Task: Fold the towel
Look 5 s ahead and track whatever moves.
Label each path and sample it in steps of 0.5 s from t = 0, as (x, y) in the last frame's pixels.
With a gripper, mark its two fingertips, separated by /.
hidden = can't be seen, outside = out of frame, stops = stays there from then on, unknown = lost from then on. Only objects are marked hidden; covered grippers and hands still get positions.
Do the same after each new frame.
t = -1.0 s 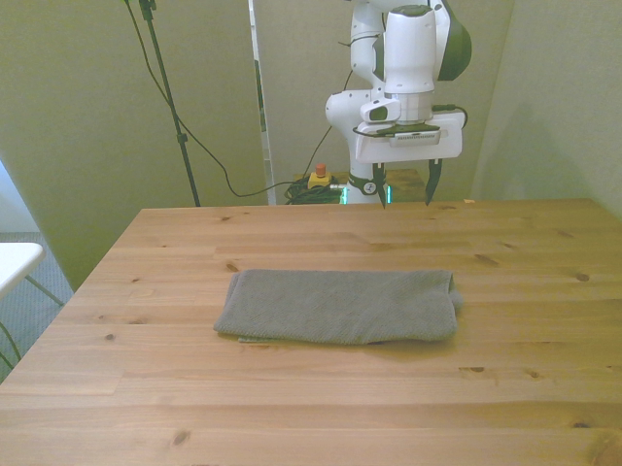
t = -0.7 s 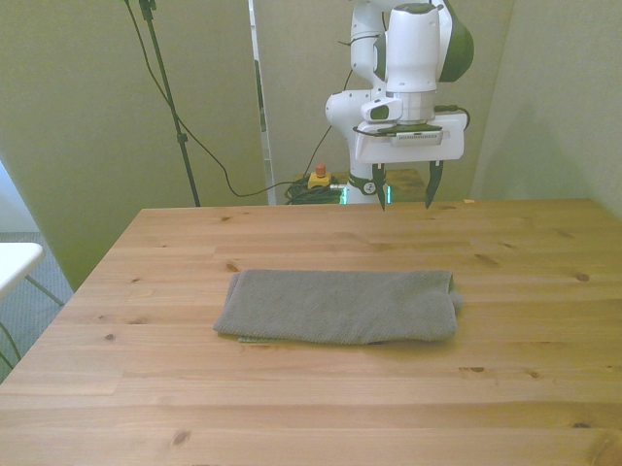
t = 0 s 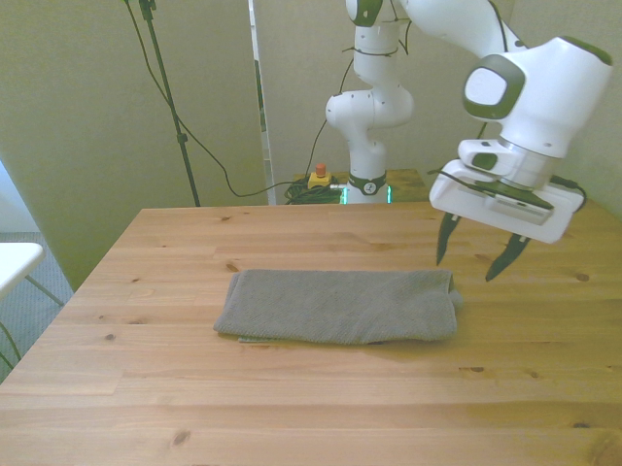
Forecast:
gray towel: (338, 307) (338, 307) (338, 307) (336, 307) (335, 308) (335, 308) (335, 307) (350, 302) (341, 293) (320, 289) (298, 289)
gripper: (437, 260)/(482, 274) (453, 285)/(494, 305) (444, 283)/(481, 306) (405, 283)/(442, 308) (401, 287)/(438, 312) (406, 292)/(441, 313) (416, 298)/(432, 308) (437, 278)/(440, 279) (415, 240)/(415, 240) (335, 225)/(335, 225) (276, 217)/(276, 217)

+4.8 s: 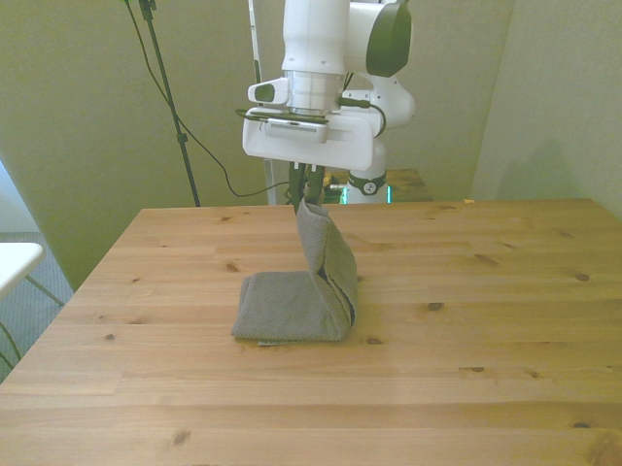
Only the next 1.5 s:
gray towel: (305, 288) (287, 289) (270, 293) (258, 296)
gripper: (298, 219)/(298, 219) (253, 227)/(253, 227) (234, 243)/(234, 243) (214, 246)/(218, 246)

